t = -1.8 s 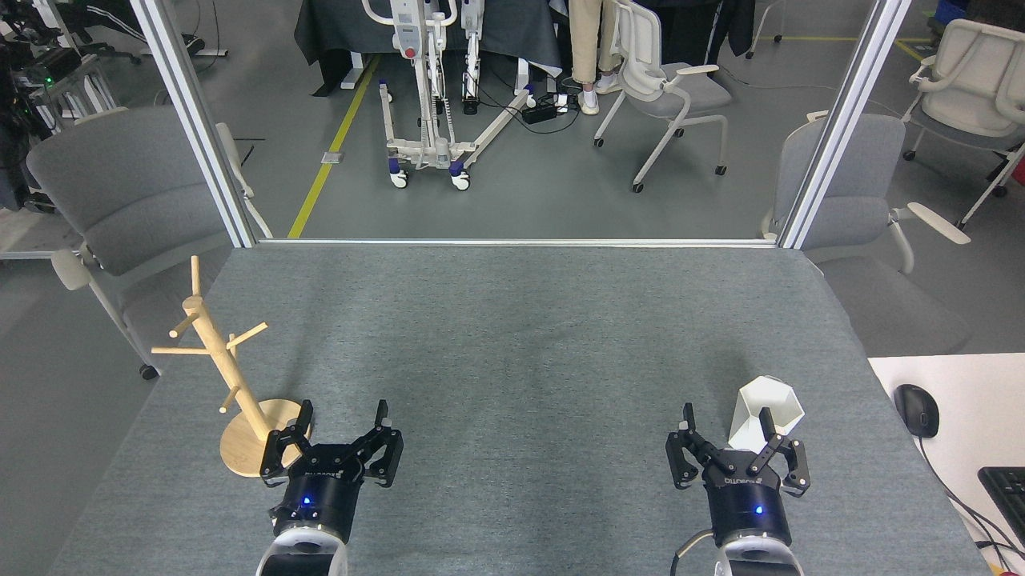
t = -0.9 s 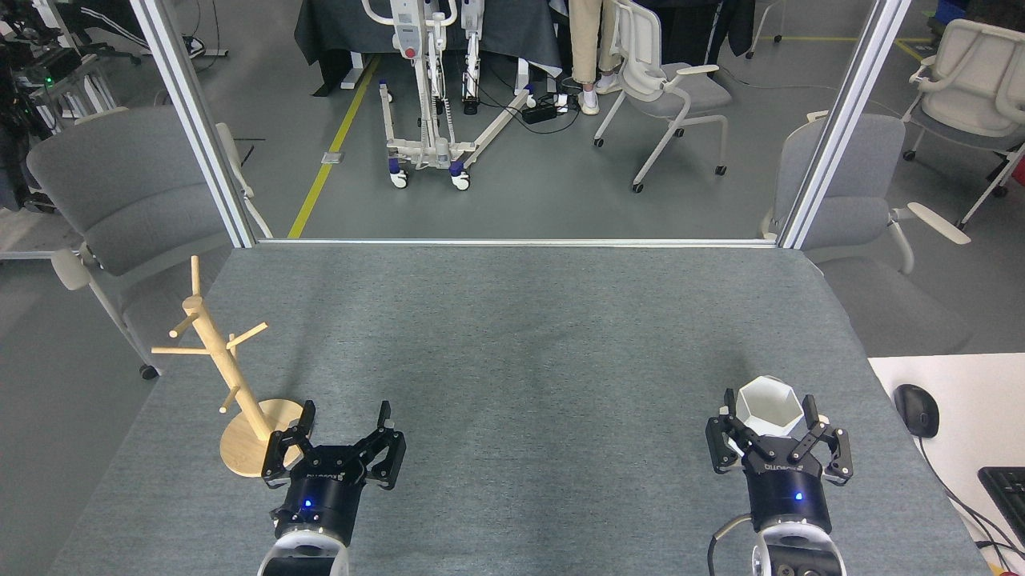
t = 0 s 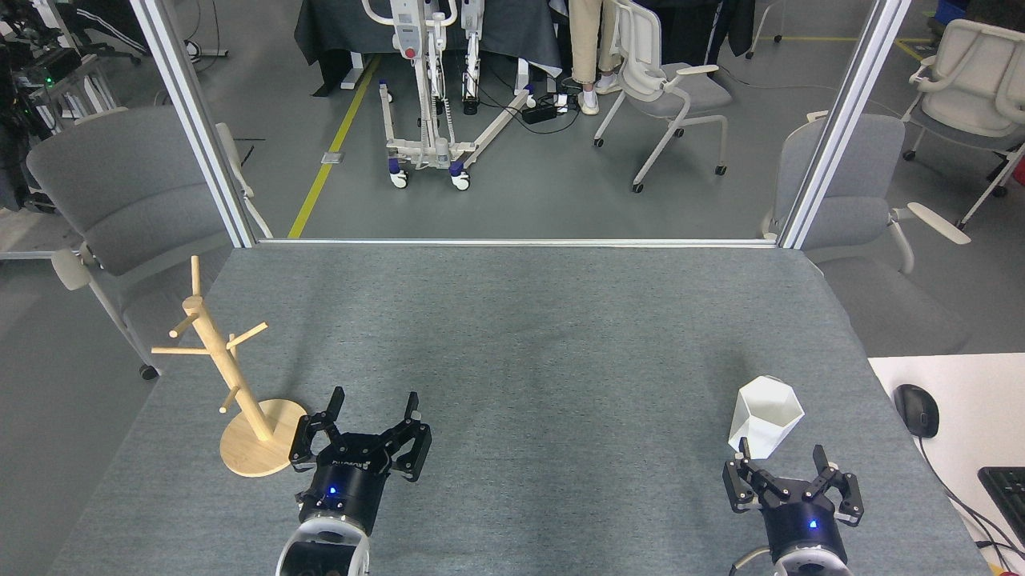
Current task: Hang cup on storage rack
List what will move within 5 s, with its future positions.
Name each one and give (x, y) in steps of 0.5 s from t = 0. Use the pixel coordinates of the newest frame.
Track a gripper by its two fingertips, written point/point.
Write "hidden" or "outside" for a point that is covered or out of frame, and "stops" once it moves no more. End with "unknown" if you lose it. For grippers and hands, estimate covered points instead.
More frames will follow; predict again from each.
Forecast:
robot's right gripper: (817, 449)/(749, 443) (832, 432)/(764, 425) (828, 423)/(761, 416) (811, 423)/(745, 418) (795, 418)/(731, 412) (792, 414)/(729, 408) (789, 408)/(727, 401) (793, 400)/(731, 393) stops

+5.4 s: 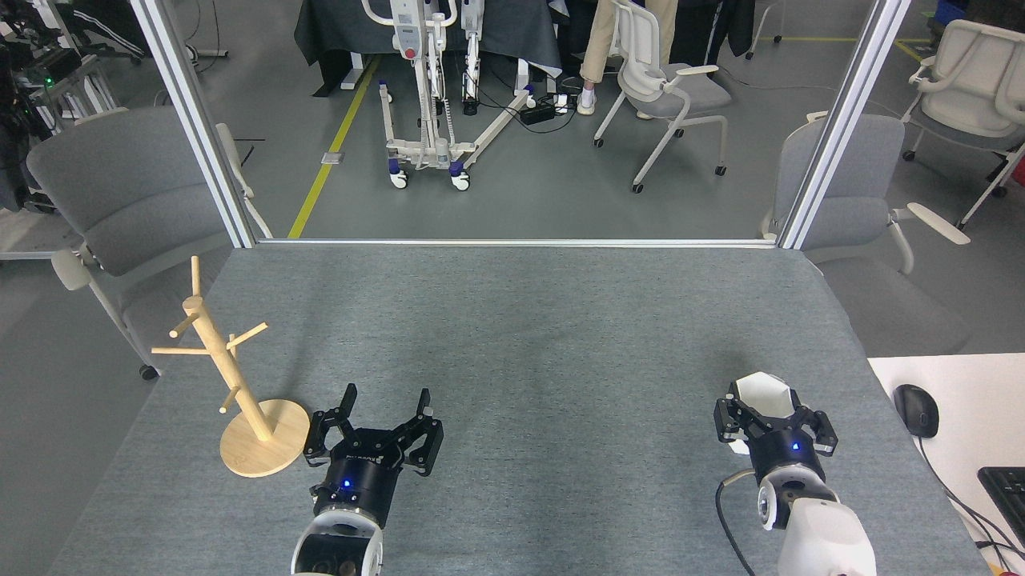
white hexagonal cup: (761, 413) (758, 411) (773, 326) (699, 302) (621, 308) (595, 323) (564, 349) (561, 360) (566, 365) (555, 397) (438, 452)
robot's left gripper: (360, 385)/(426, 390) (370, 387)/(436, 394) (374, 389)/(440, 396) (470, 387)/(536, 415) (528, 359)/(588, 400) (549, 351)/(607, 397) (554, 350)/(603, 389) (574, 371)/(574, 371) (586, 379)/(586, 379) (584, 411)/(584, 411) (471, 473)/(471, 473)
robot's right gripper: (781, 399)/(743, 395) (758, 389)/(752, 389) (779, 298)/(777, 298) (690, 264)/(690, 264) (633, 277)/(633, 277) (607, 291)/(607, 291) (567, 322)/(567, 322) (593, 345)/(535, 334) (608, 305)/(534, 296) (695, 231)/(617, 210) (822, 366)/(754, 357)

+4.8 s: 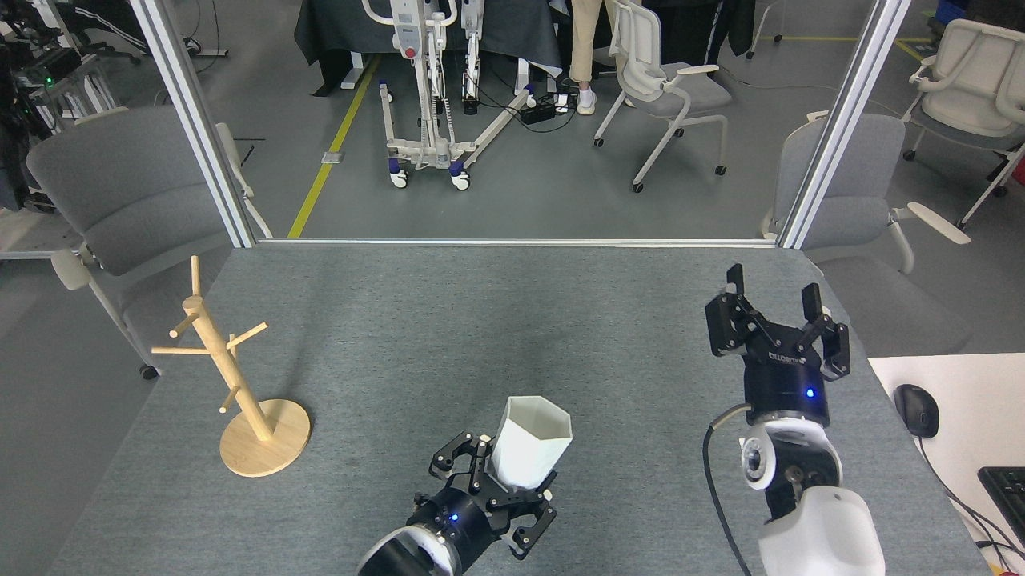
white hexagonal cup: (530, 442) (300, 467) (134, 450) (106, 403) (105, 384) (119, 378) (141, 374) (162, 379) (168, 390) (168, 397) (184, 394)
robot's left gripper: (537, 454)/(537, 454) (327, 468)/(327, 468) (159, 452)/(159, 452) (124, 401)/(124, 401) (122, 381)/(122, 381) (130, 374)/(130, 374) (158, 376)/(158, 376) (166, 376)/(195, 380) (134, 386)/(213, 395) (126, 408)/(205, 414) (129, 450)/(207, 455)
robot's right gripper: (811, 295)/(742, 279) (797, 405)/(729, 405) (795, 390)/(727, 390) (795, 376)/(727, 377) (787, 376)/(721, 377) (785, 374)/(720, 374) (784, 379)/(720, 379) (783, 380)/(719, 379) (783, 383)/(719, 382) (781, 375)/(717, 374) (778, 375)/(714, 375)

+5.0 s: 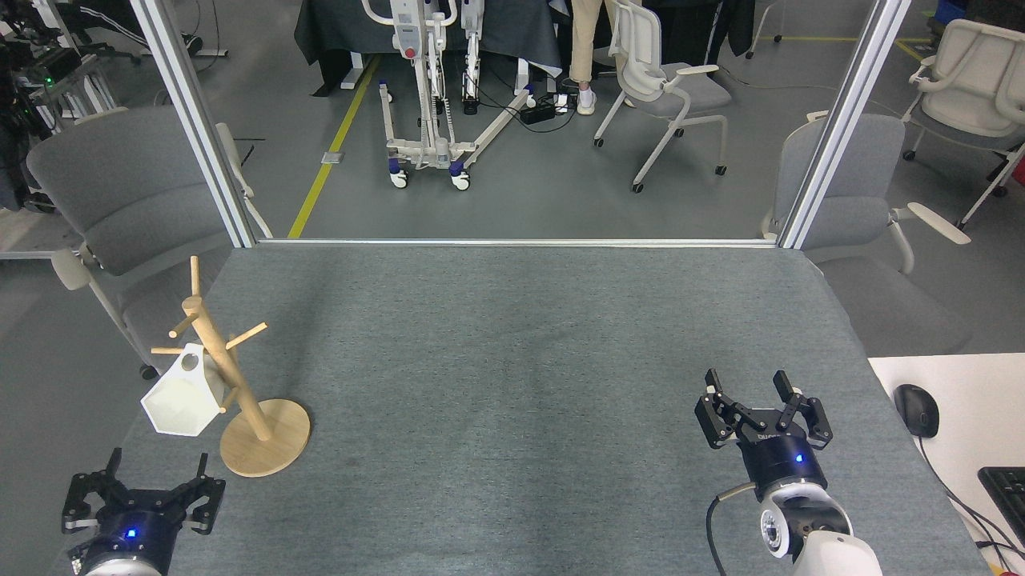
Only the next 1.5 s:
robot's left gripper: (128, 449)/(206, 454) (316, 449)/(380, 455) (385, 348)/(451, 352) (375, 363)/(442, 366)
robot's right gripper: (778, 375)/(714, 375) (774, 375)/(711, 375) (763, 379)/(700, 380) (753, 356)/(686, 355)

